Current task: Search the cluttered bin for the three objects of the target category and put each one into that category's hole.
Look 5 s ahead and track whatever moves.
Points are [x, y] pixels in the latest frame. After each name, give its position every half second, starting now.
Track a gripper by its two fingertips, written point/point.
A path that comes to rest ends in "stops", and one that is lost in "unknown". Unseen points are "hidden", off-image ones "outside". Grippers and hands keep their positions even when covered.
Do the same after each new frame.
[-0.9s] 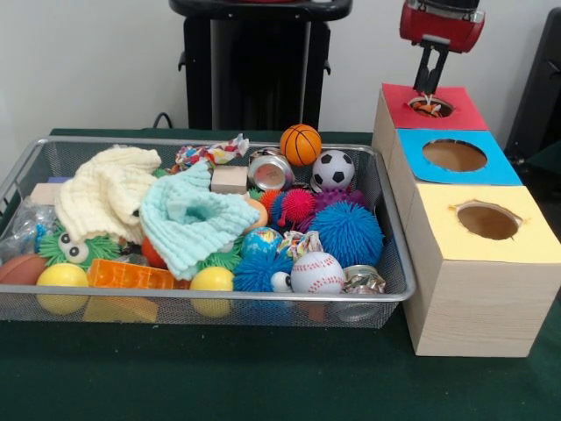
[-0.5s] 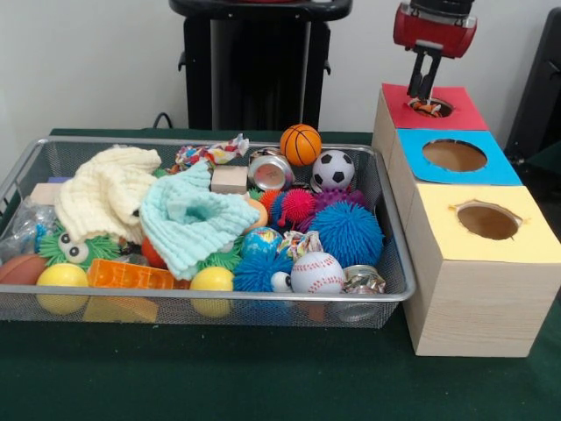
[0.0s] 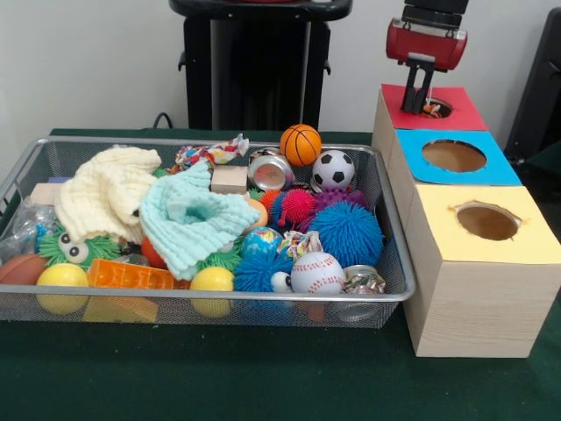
gripper: [407, 109]/[407, 109] [408, 108]/[408, 108] [408, 108]/[408, 108] [411, 106]/[411, 106] [423, 95]/[423, 95] stops

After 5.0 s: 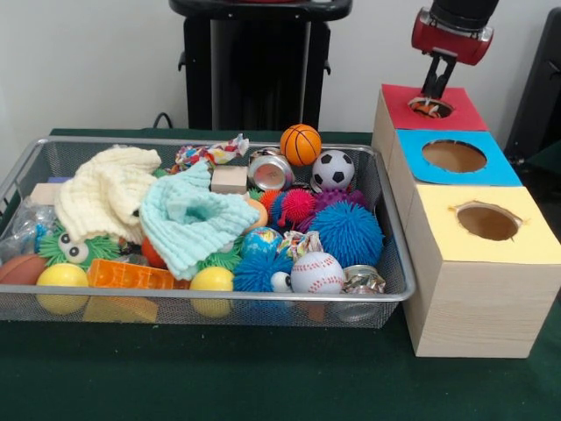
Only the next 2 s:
gripper: [426, 93]/[426, 93] [415, 89]/[415, 89] [413, 70]/[413, 70] [411, 72]/[411, 72] [406, 70]/[406, 70]

